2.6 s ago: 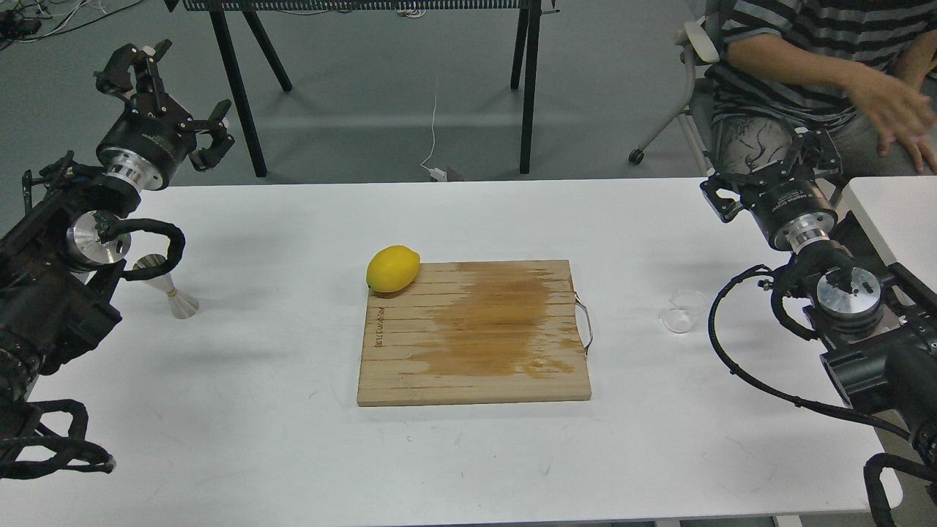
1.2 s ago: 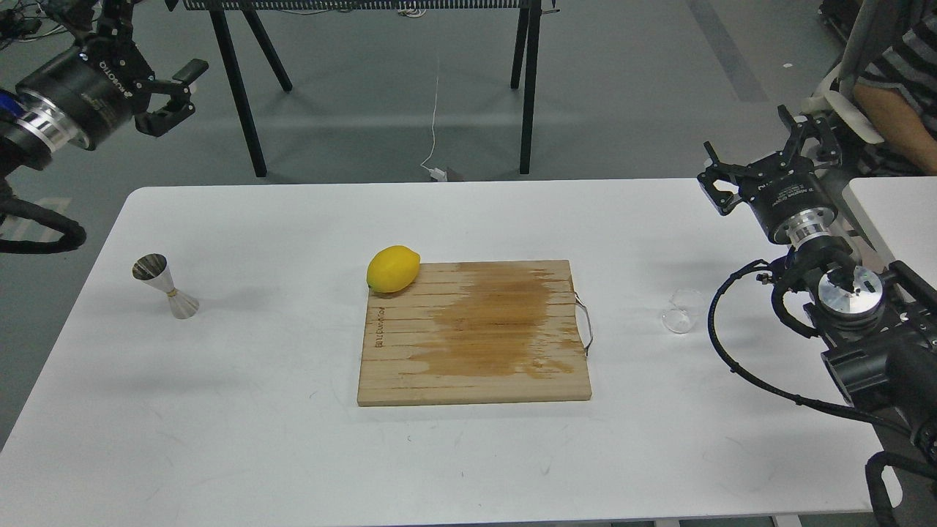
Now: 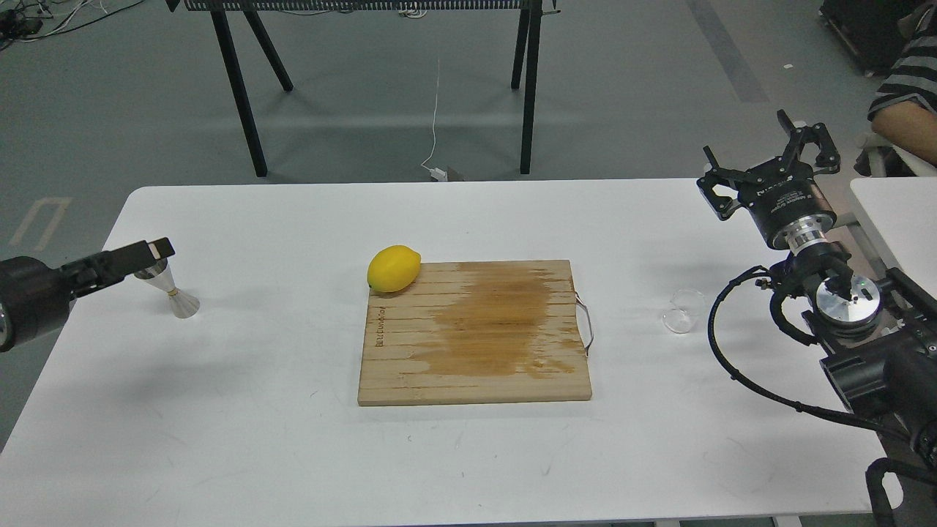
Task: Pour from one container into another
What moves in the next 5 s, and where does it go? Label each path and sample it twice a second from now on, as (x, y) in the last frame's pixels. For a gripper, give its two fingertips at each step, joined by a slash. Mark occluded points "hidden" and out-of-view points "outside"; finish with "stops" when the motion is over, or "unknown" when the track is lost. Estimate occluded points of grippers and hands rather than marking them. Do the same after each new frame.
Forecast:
steel jigger: (165, 285) (165, 285) (165, 285) (165, 285) (165, 285) (165, 285) (162, 278) (201, 206) (283, 114) (499, 225) (557, 288)
robot's left gripper: (167, 247)/(117, 264) (172, 284)/(114, 291) (190, 286)/(133, 296) (195, 284)/(139, 295) (194, 280)/(140, 292) (184, 281)/(146, 289) (167, 280)/(166, 280) (176, 205)/(175, 205) (316, 114)/(316, 113) (521, 241)/(521, 240) (554, 292)/(553, 291)
robot's right gripper: (780, 113)/(712, 144) (783, 111)/(714, 143) (790, 110)/(721, 142) (797, 111)/(727, 144) (798, 111)/(729, 144) (799, 110)/(729, 143) (799, 111)/(729, 143) (805, 108)/(735, 141) (822, 115)/(752, 147) (832, 118)/(762, 153) (840, 120)/(770, 155)

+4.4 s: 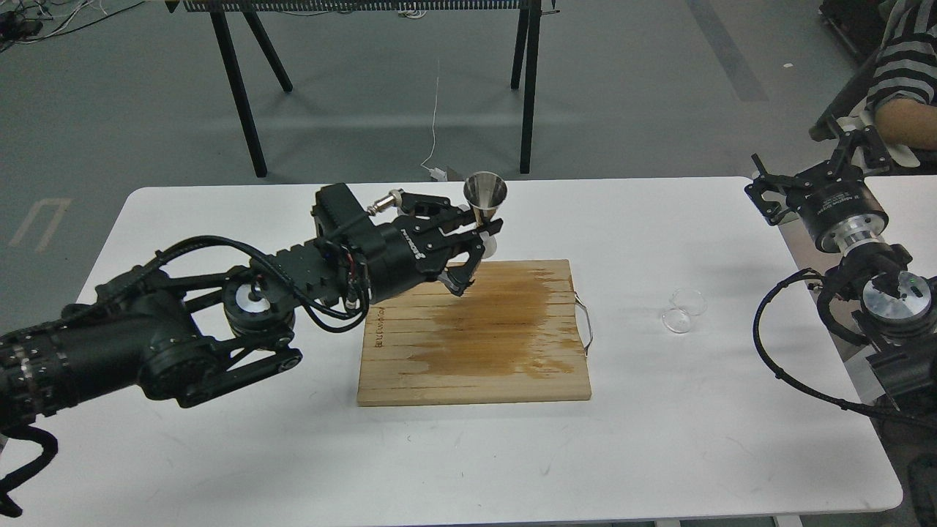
steel jigger: (485, 212) (564, 285) (526, 298) (509, 307) (488, 322) (495, 319) stops
robot's left gripper: (499, 223)/(499, 222) (568, 292)/(568, 292) (511, 297)/(511, 297) (516, 316)/(513, 311) (524, 347)/(494, 305) (525, 348)/(492, 301) (534, 349)/(501, 301) (543, 353)/(510, 305) (528, 342)/(494, 296) (506, 336)/(473, 289) (425, 310)/(388, 267)

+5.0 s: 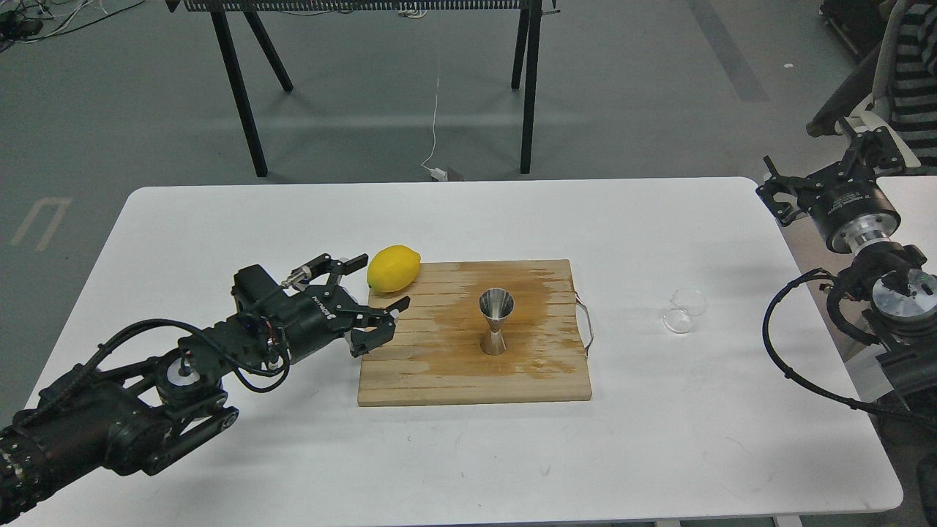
small clear glass cup: (682, 310) (682, 310) (682, 310) (682, 310) (682, 310) (682, 310) (682, 310) (679, 309) (666, 294) (657, 248) (601, 234)
robot's left gripper: (414, 305)/(376, 264) (275, 158)/(243, 182) (116, 47)/(157, 108) (101, 41)/(145, 103) (102, 39)/(145, 102) (100, 39)/(143, 102) (100, 37)/(143, 100) (95, 32)/(139, 96) (84, 30)/(129, 94) stops
robot's right gripper: (842, 120)/(772, 154) (834, 111)/(764, 147) (837, 105)/(767, 147) (861, 211)/(783, 240) (792, 306)/(725, 312) (744, 312)/(682, 315) (715, 311)/(659, 317) (692, 306)/(657, 312) (672, 298)/(657, 300) (664, 245)/(648, 250) (587, 221)/(573, 232)

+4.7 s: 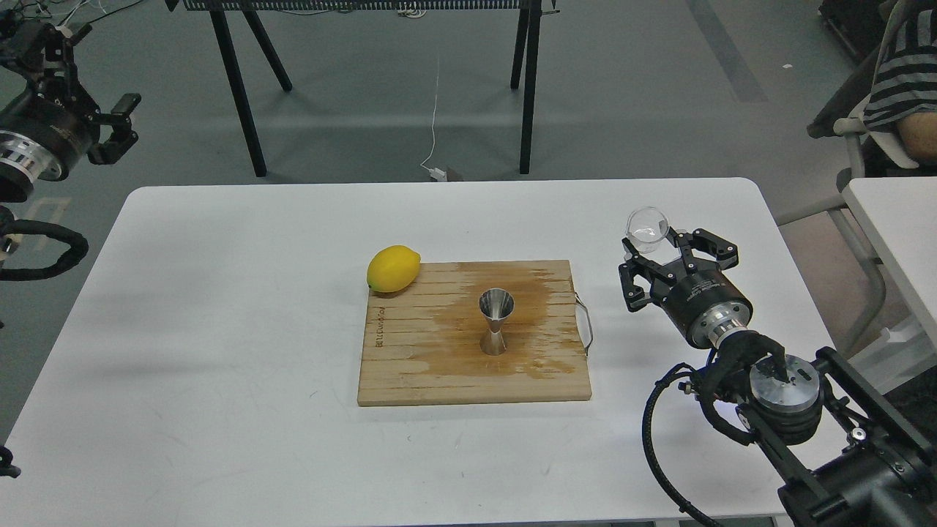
small clear glass cup: (647, 231) (576, 235) (536, 245) (526, 256) (514, 263) (500, 271) (501, 275) (507, 275) (509, 271) (511, 268) (500, 265)
robot's right gripper: (651, 225)/(636, 232) (564, 224)/(551, 236) (532, 234)/(523, 249) (531, 238)/(527, 254) (516, 237)/(514, 252) (502, 247)/(503, 262) (508, 248)/(511, 262) (504, 250)/(508, 263) (513, 247)/(518, 259) (511, 243)/(516, 255) (498, 240)/(503, 252)

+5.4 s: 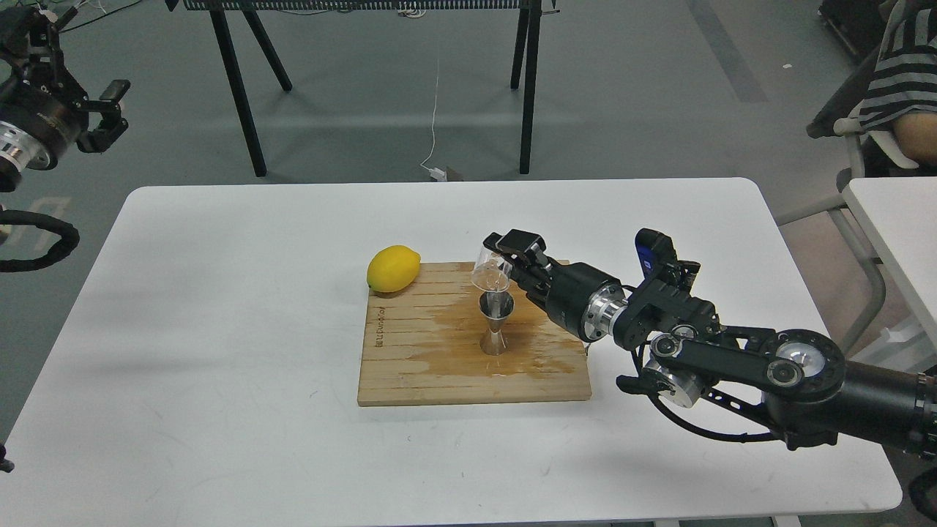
small clear glass cup: (492, 268) (489, 264) (490, 269) (492, 268) (495, 265) (530, 224) (593, 198) (689, 230) (735, 271) (718, 292) (712, 297)
robot's right gripper: (490, 245)/(496, 257) (486, 241)/(493, 252) (485, 246)/(493, 256) (484, 246)/(493, 255) (488, 242)/(497, 251) (502, 219)/(510, 229) (643, 145)/(630, 161) (752, 201)/(735, 204) (739, 273)/(723, 272) (721, 295)/(704, 294) (738, 302)/(685, 298)

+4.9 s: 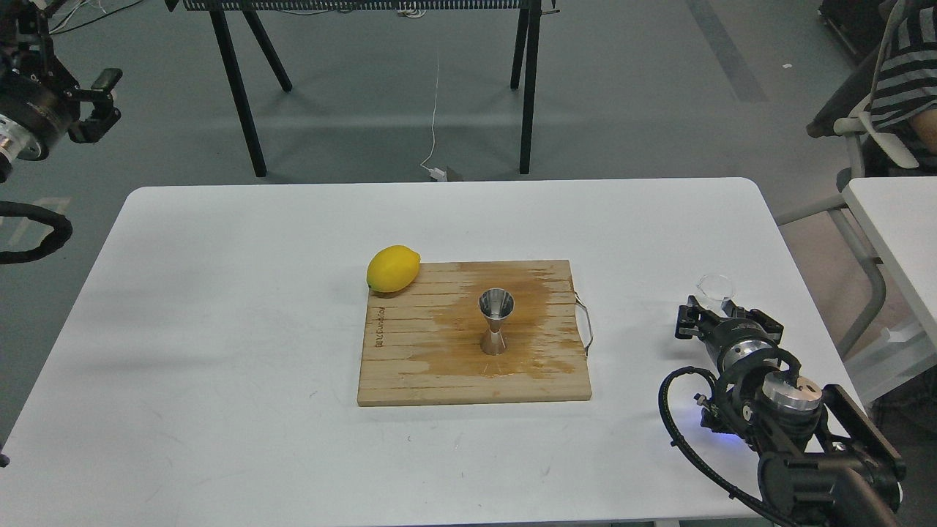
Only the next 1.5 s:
robot's left gripper: outside/(110, 67) outside/(96, 65) outside/(92, 61) outside/(102, 62)
robot's right gripper: (738, 302)/(686, 298) (735, 298)/(680, 294) (787, 238)/(722, 239) (800, 122)/(730, 147)

